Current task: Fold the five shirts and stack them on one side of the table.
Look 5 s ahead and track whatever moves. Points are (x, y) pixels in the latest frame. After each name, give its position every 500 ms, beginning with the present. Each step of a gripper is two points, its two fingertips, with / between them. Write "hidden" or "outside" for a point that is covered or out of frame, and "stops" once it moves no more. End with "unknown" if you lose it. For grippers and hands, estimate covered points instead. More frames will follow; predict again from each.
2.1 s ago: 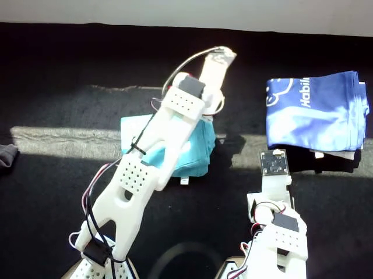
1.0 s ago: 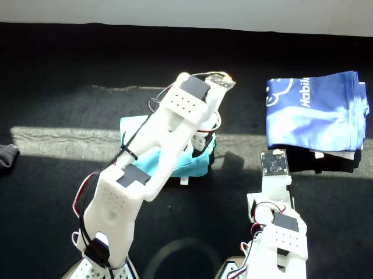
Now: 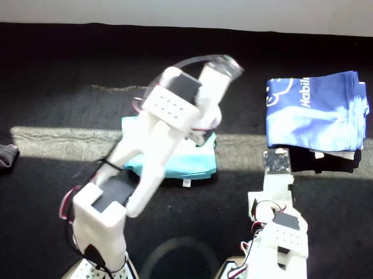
turquoise shirt: (169, 144) (169, 144) (169, 144) (170, 143) (190, 132) (238, 107) (287, 96) (308, 102) (314, 112) (319, 115) (319, 115)
left gripper: (189, 142)/(201, 144) (109, 139)/(122, 141) (86, 151)/(101, 151) (82, 153)/(98, 152) (82, 151)/(98, 151) (82, 147)/(97, 146) (82, 146)/(97, 145) (82, 146)/(97, 145) (82, 146)/(97, 145) (78, 145)/(93, 144) (60, 141)/(76, 138)
right gripper: (269, 200)/(277, 200) (244, 158)/(262, 155) (200, 138)/(219, 136) (194, 133)/(208, 132) (214, 117)/(221, 116) (249, 80)/(256, 79) (294, 72)/(301, 73) (331, 84)/(337, 86) (352, 101)/(358, 103) (358, 108)/(366, 111) (351, 102)/(367, 108)

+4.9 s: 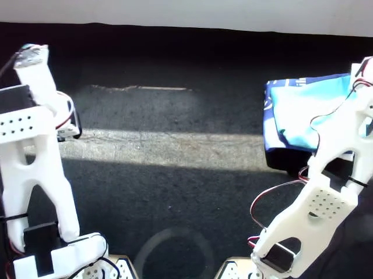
gray shirt: hidden hidden hidden hidden (6, 156) (6, 156) (5, 156) (9, 151) (31, 149) (77, 160) (123, 170)
left gripper: (61, 141)/(76, 138) (58, 141)/(74, 138) (57, 141)/(73, 138) (56, 141)/(72, 137) outside outside outside outside (19, 149)/(27, 145) (56, 154)/(70, 151) (93, 160)/(113, 157)
right gripper: (355, 103)/(371, 109) (337, 99)/(354, 107) (355, 115)/(365, 120) (363, 115)/(371, 120) (357, 107)/(371, 113) (350, 97)/(365, 105) (354, 103)/(368, 109) (322, 159)/(337, 164) (307, 181)/(320, 185) (305, 184)/(318, 188) (303, 187)/(316, 191)

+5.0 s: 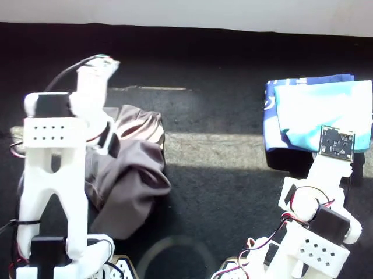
gray shirt: (123, 170) (125, 172) (126, 173) (127, 173) (127, 173) (128, 172) (140, 162) (163, 147) (186, 141) (194, 145) (194, 145)
left gripper: (93, 160)/(113, 157) (68, 181)/(89, 179) (24, 209)/(41, 200) outside outside outside outside (51, 193)/(72, 192) (108, 163)/(131, 167) (140, 132)/(161, 134) (161, 125)/(180, 126)
right gripper: (303, 187)/(316, 191) (276, 182)/(291, 182) (223, 158)/(238, 154) (171, 157)/(183, 150) (131, 178)/(138, 172) (118, 178)/(123, 172) (159, 138)/(165, 134) (216, 94)/(223, 92) (254, 90)/(261, 90) (265, 102)/(284, 101) (275, 142)/(292, 143)

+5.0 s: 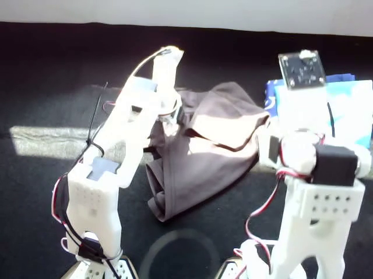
gray shirt: (194, 145) (194, 145) (193, 145) (190, 146) (173, 147) (155, 152) (144, 147) (132, 134) (136, 142) (136, 149) (130, 151)
left gripper: (161, 125)/(180, 126) (163, 122)/(178, 123) (164, 127)/(170, 128) (154, 122)/(160, 123) (118, 130)/(125, 131) (82, 149)/(88, 150) (60, 144)/(66, 143) (41, 120)/(47, 116) (47, 150)/(53, 147) (43, 182)/(48, 179) (24, 192)/(29, 188)
right gripper: (275, 142)/(292, 143) (274, 155)/(290, 157) (272, 154)/(289, 156) (264, 145)/(281, 145) (223, 131)/(240, 127) (165, 135)/(179, 127) (155, 117)/(166, 110) (177, 73)/(184, 71) (198, 71)/(212, 69) (182, 80)/(201, 76) (145, 114)/(161, 107)

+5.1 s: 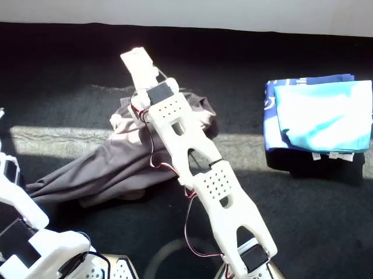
gray shirt: (129, 152) (128, 154) (121, 159) (112, 164) (113, 163) (114, 162) (108, 165) (101, 169) stops
left gripper: (21, 192)/(26, 189) (18, 193)/(23, 189) (11, 199)/(15, 195) (4, 211)/(8, 207) (3, 211)/(8, 208) (3, 211)/(7, 208) outside outside outside outside outside
right gripper: (139, 121)/(154, 113) (154, 121)/(160, 119) (160, 122)/(166, 119) (144, 124)/(151, 120) (135, 115)/(146, 108) (127, 105)/(141, 96) (123, 120)/(135, 111) (120, 140)/(129, 132) (119, 138)/(129, 130) (107, 138)/(120, 128) (110, 133)/(125, 123)

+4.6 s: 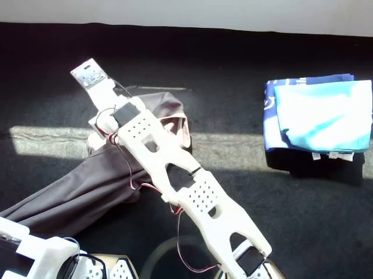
gray shirt: (100, 169) (101, 170) (102, 171) (103, 172) (103, 171) (102, 170) (112, 159) (116, 159) (115, 162) (116, 162) (126, 132)
left gripper: outside outside outside outside outside (1, 220)/(5, 216) (14, 188)/(19, 184) (26, 165)/(31, 161) (29, 165)/(34, 162) (30, 166)/(35, 163) (30, 135)/(36, 132)
right gripper: (105, 137)/(120, 126) (111, 132)/(126, 122) (118, 128)/(132, 119) (125, 123)/(138, 115) (133, 119)/(143, 112) (141, 114)/(148, 110) (164, 91)/(170, 88) (176, 101)/(182, 98) (175, 113)/(182, 111) (175, 107)/(181, 105) (202, 43)/(209, 41)

